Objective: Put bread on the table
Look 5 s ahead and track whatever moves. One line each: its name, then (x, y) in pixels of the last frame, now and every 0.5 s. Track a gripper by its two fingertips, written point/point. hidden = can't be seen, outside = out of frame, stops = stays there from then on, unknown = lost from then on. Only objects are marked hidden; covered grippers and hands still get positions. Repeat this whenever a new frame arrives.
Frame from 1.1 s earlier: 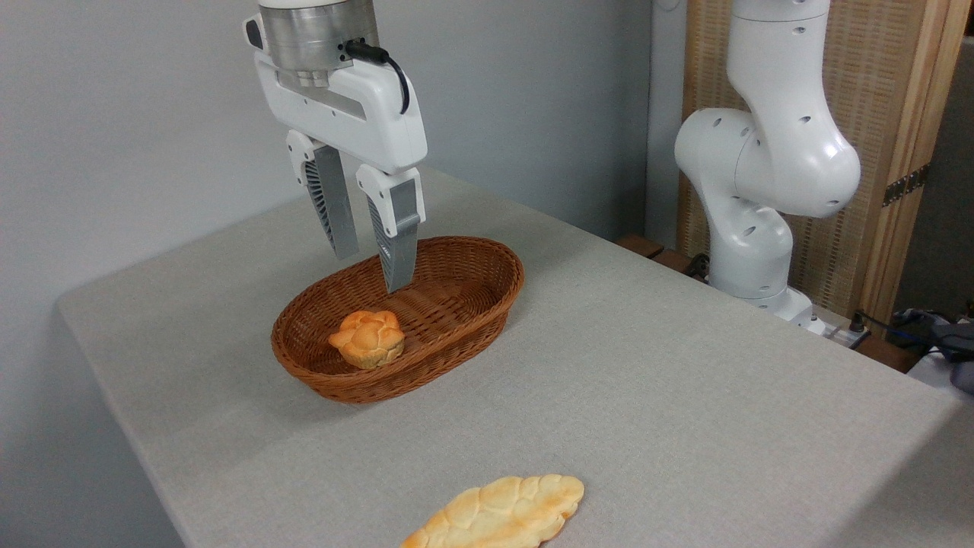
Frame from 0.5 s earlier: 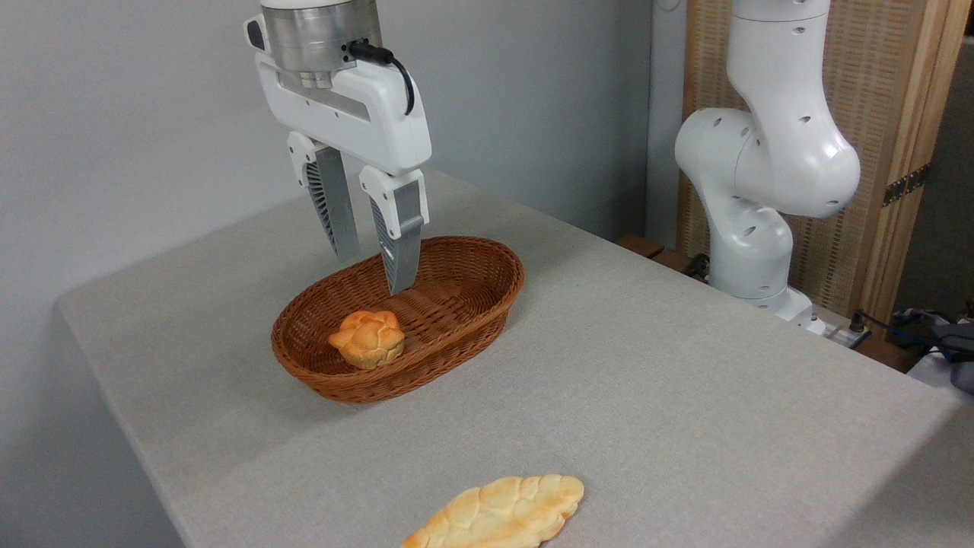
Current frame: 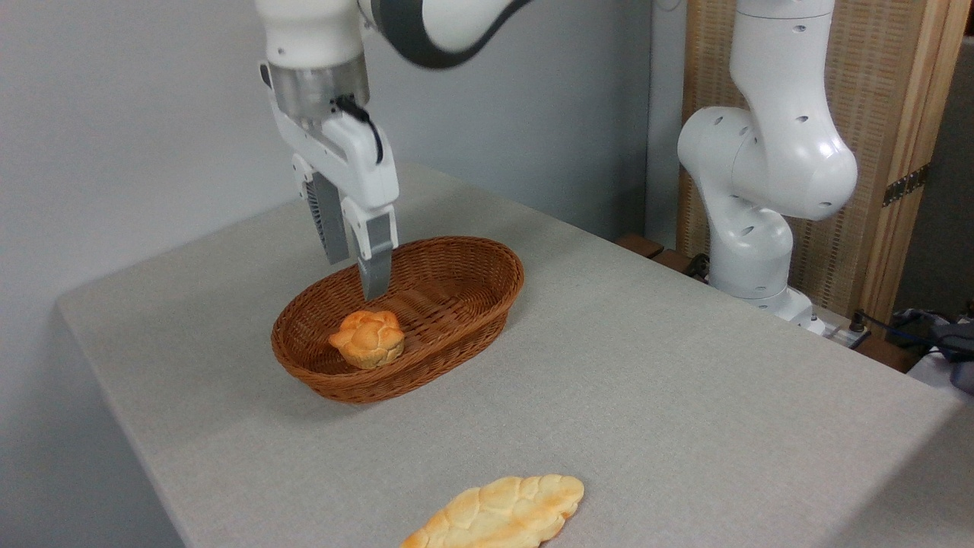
round orange bread roll: (368, 339) (368, 339) (368, 339) (368, 339) (368, 339) (368, 339) (365, 334) (361, 320) (410, 306) (454, 333) (487, 364)
robot gripper: (338, 260)/(377, 297) (347, 288)/(377, 325) (355, 313)/(378, 349) (359, 325)/(379, 358) (362, 330)/(377, 355) (365, 337)/(375, 352) (365, 334)/(372, 343) (361, 317)/(367, 324) (408, 303)/(415, 310) (450, 333)/(458, 342) (482, 366)/(492, 378)

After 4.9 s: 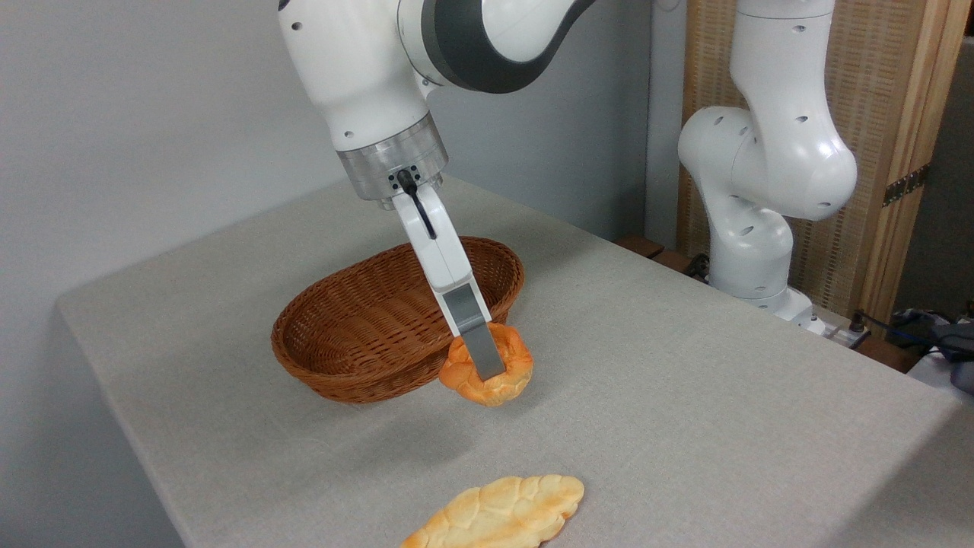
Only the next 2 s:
round orange bread roll: (487, 364) (494, 382) (504, 408) stops
robot gripper: (482, 367)/(492, 378) (472, 353)/(492, 381) (423, 319)/(463, 360) (363, 282)/(415, 315) (345, 260)/(399, 295)

